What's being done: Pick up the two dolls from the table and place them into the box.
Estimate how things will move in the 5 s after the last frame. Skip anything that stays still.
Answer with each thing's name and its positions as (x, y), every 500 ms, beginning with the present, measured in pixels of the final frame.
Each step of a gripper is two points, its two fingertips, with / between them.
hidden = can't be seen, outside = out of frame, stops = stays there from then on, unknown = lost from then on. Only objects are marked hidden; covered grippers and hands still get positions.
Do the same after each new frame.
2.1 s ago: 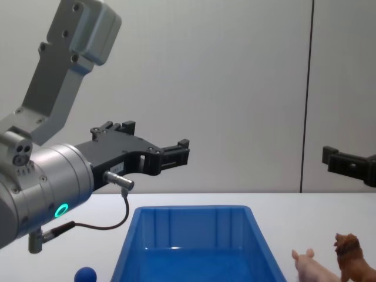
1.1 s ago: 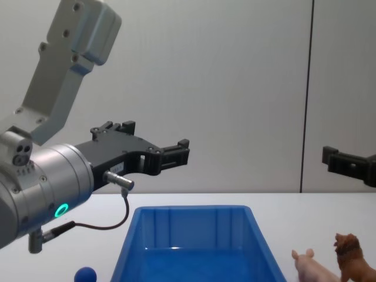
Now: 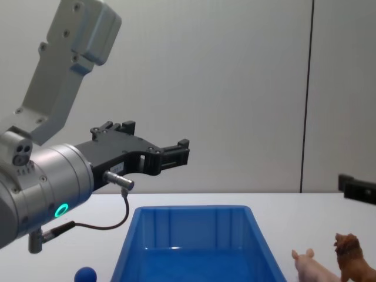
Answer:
brown toy lion: (358, 265) (358, 265) (358, 265) (358, 265) (358, 265) (360, 265) (355, 261) (344, 222) (287, 180) (219, 241) (183, 265)
robot's right gripper: (340, 183)/outside (353, 227)/outside (367, 264)/outside (368, 281)/outside outside outside (346, 279)/(362, 274) (335, 240)/(351, 235) (280, 194)/(295, 189) (215, 200)/(235, 192) (200, 210)/(238, 193)

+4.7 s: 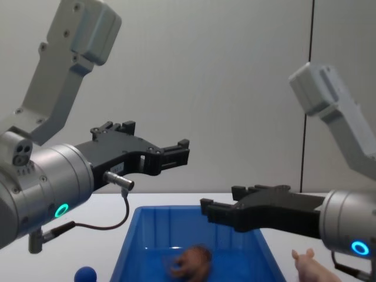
brown toy lion: (192, 266) (177, 264) (175, 264) (175, 264) (175, 264) (175, 264) (175, 264) (175, 264) (175, 264) (171, 263) (169, 263)
pink toy pig: (316, 274) (316, 274) (316, 274) (316, 274) (316, 274) (315, 274) (311, 263) (297, 227) (258, 207) (214, 249) (196, 276)
robot's right gripper: (204, 207)/(231, 195) (209, 207)/(252, 188) (252, 208)/(297, 189) (284, 240)/(331, 221) (293, 280)/(341, 260) outside outside/(318, 277) (288, 237)/(306, 230) (243, 201)/(260, 195) (208, 201)/(239, 192) (218, 204)/(262, 194)

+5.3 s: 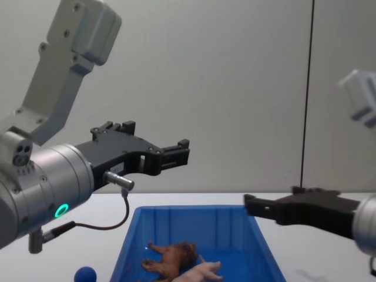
blue rounded toy: (86, 281) (86, 281) (86, 281) (86, 281) (86, 281) (86, 281) (86, 281) (86, 281) (86, 280) (88, 261) (99, 219)
robot's left gripper: (132, 129)/(182, 147) (128, 131)/(178, 149) (100, 145)/(149, 163) (66, 170)/(112, 188) (49, 201)/(91, 222) (46, 228)/(85, 251) (55, 248)/(92, 272) (69, 262)/outside (82, 272)/(94, 281) (82, 251)/(91, 258) (98, 186)/(105, 191)
robot's right gripper: (246, 203)/(291, 194) (271, 201)/(318, 193) (278, 201)/(326, 193) (281, 200)/(329, 193) stops

